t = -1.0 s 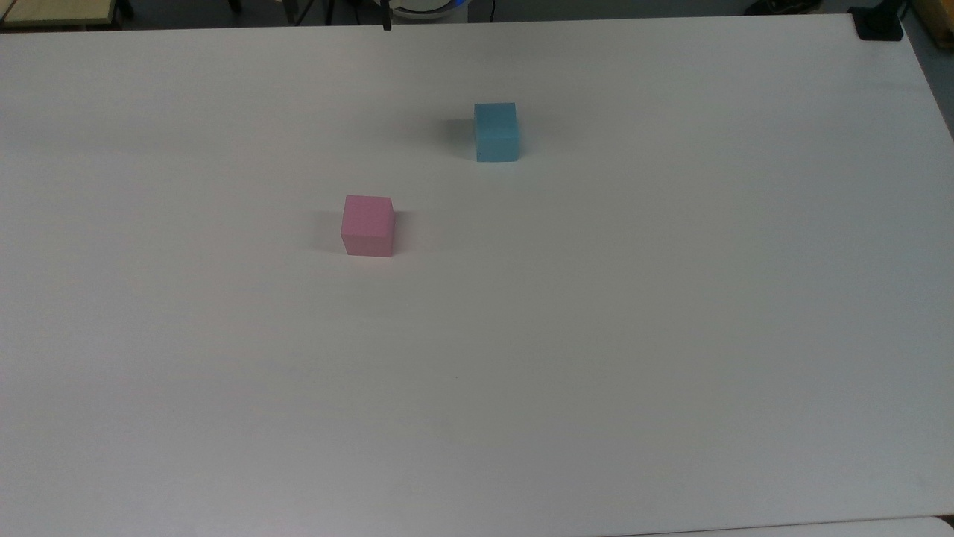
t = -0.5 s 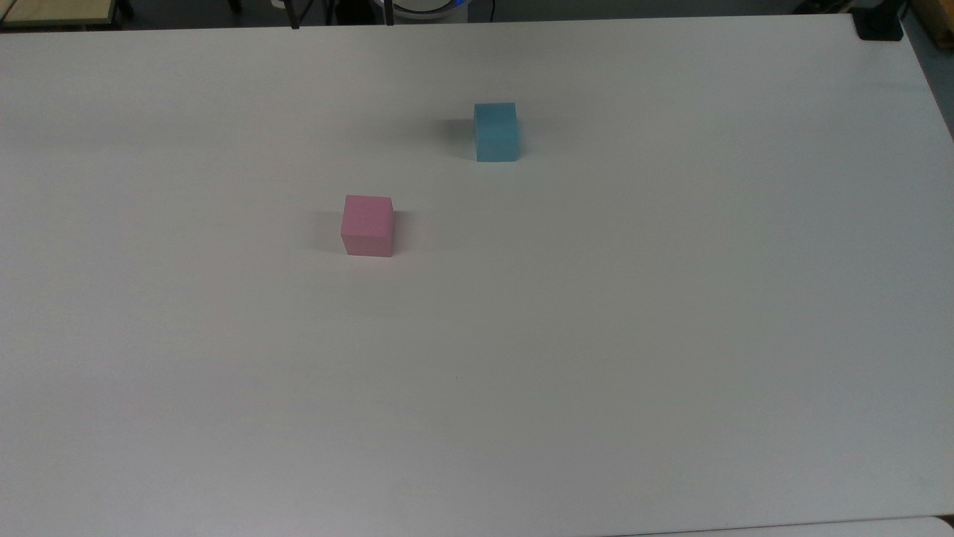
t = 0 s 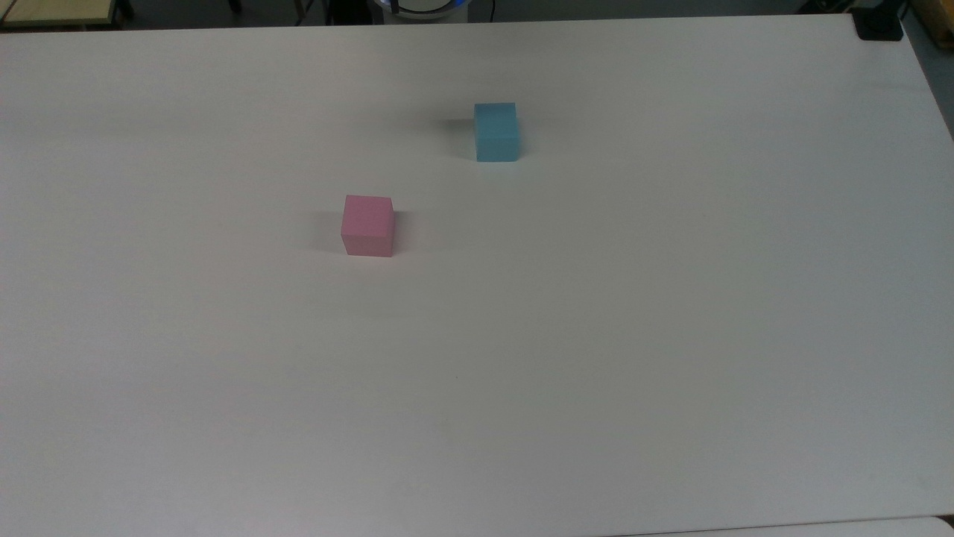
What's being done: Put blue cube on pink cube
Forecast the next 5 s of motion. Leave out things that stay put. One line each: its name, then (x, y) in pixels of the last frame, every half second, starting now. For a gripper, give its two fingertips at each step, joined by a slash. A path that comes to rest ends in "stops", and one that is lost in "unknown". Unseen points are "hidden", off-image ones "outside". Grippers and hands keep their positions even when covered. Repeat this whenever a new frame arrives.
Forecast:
blue cube: (496, 131) (496, 131) (496, 131) (496, 131) (496, 131) (496, 131) (496, 131) (496, 131) (496, 131) (493, 130) (467, 113)
black two-finger gripper: (301, 13)/(395, 12) (310, 15)/(402, 8) outside outside (426, 64)/(504, 69) (461, 75)/(531, 78) (474, 107)/(539, 107) (471, 116)/(534, 116) (466, 125)/(526, 125) (471, 133)/(517, 129) (441, 112)/(490, 113)

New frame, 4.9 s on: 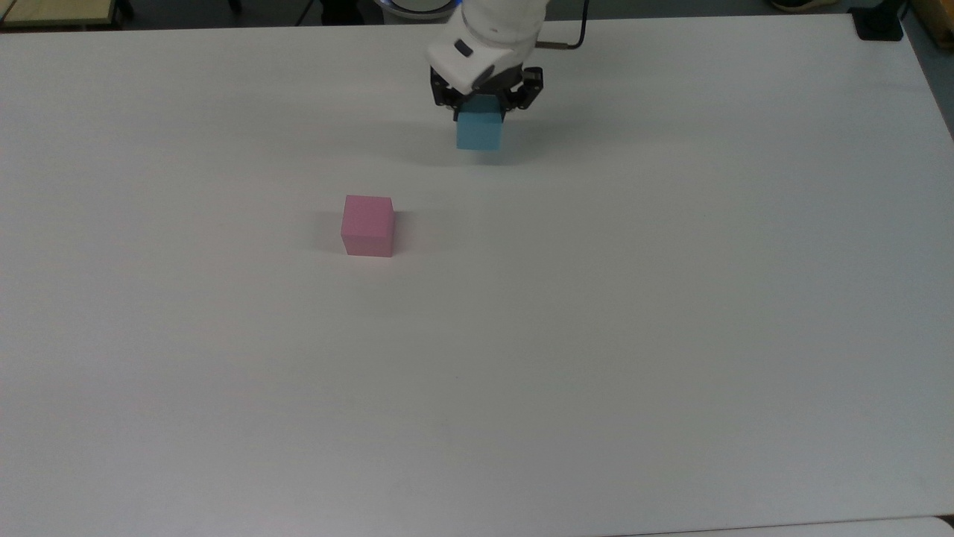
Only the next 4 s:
blue cube: (480, 119) (405, 81) (352, 81) (347, 139) (355, 170) (362, 194) (365, 199) stops
black two-finger gripper: (455, 119)/(502, 119) (378, 77)/(431, 84) (322, 75)/(380, 86) (318, 133)/(376, 144) (326, 164)/(380, 173) (335, 188)/(388, 196) (338, 194)/(389, 201) (329, 195)/(399, 203) (307, 159)/(386, 174)

